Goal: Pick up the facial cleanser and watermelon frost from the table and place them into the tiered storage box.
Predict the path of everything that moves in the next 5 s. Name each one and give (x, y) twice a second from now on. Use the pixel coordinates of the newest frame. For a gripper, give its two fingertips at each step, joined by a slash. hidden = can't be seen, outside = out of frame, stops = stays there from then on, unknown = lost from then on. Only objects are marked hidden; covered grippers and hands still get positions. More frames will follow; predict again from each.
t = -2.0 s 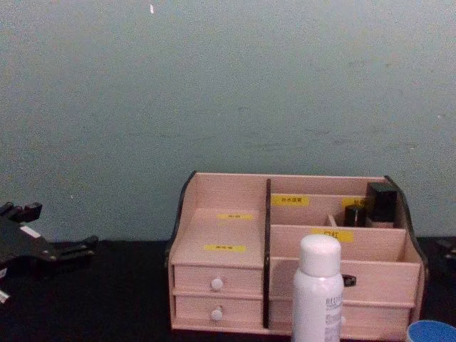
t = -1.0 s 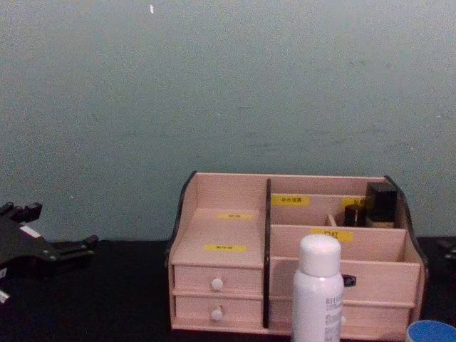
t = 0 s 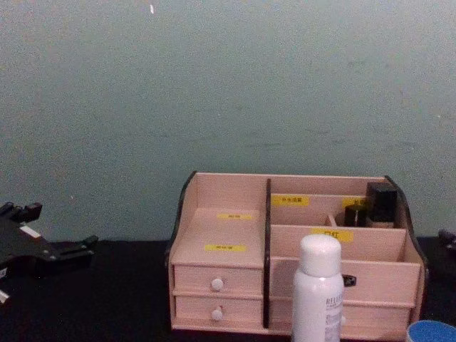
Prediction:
white spray bottle: (318, 308) (318, 308) (318, 308) (318, 308) (318, 308) (318, 308) (318, 308) (318, 308) (318, 308) (317, 308) (319, 291)
robot's right gripper: (446, 237)/outside (451, 201)/outside (430, 240)/outside (383, 289)/(419, 241) (345, 311)/(381, 267) (315, 320)/(352, 280) (296, 317)/(334, 279) (294, 319)/(331, 281) (297, 313)/(327, 283) (301, 309)/(324, 286) (302, 300)/(324, 278)

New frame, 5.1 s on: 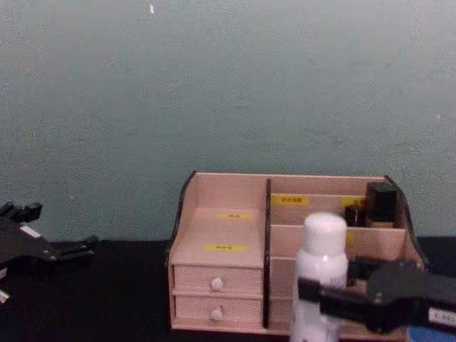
white spray bottle: (320, 287) (333, 168) (335, 138) (321, 158) (314, 176) (313, 191) (313, 203) (312, 204) (309, 206) stops
robot's right gripper: (305, 284)/(327, 264) (320, 156)/(345, 147) (320, 130)/(347, 122) (306, 151)/(331, 142) (299, 166)/(324, 157) (299, 187)/(324, 177) (302, 196)/(326, 186) (302, 196)/(326, 186) (294, 200)/(334, 182) (298, 181)/(341, 163) (325, 164)/(369, 144)

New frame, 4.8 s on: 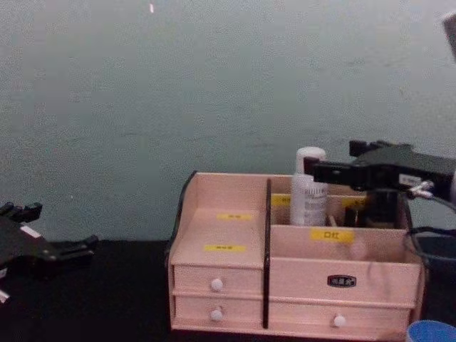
robot's right gripper: (310, 165)/(354, 147) (360, 176)/(402, 151) (417, 236)/(455, 201) (435, 304)/outside outside outside outside outside stops

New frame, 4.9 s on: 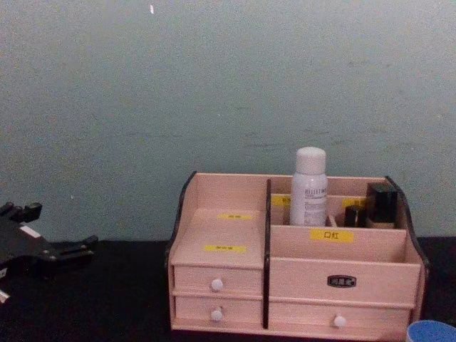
clear jar with blue lid: (430, 341) (430, 341) (430, 341) (408, 319) (371, 281) (318, 234) (262, 206) (234, 206) (223, 212) (225, 214) (227, 216)
robot's right gripper: outside/(455, 331) outside/(448, 335) outside/(448, 335) outside/(440, 318) (374, 286)/(399, 264) (304, 220)/(330, 200) (247, 195)/(275, 177) (214, 198)/(242, 180) (208, 205)/(237, 189) (211, 208)/(239, 192) (213, 209)/(241, 194)

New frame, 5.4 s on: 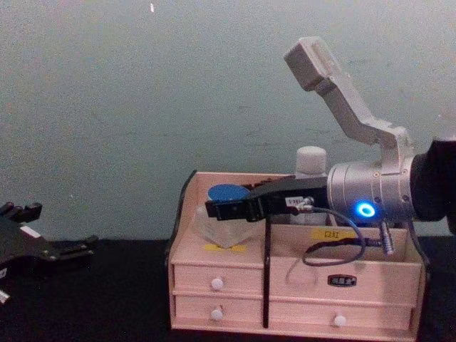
robot's right gripper: (212, 209)/(240, 193) (207, 212)/(246, 191) (213, 191)/(253, 168) (274, 208)/(310, 178) (430, 211)/outside outside outside stops

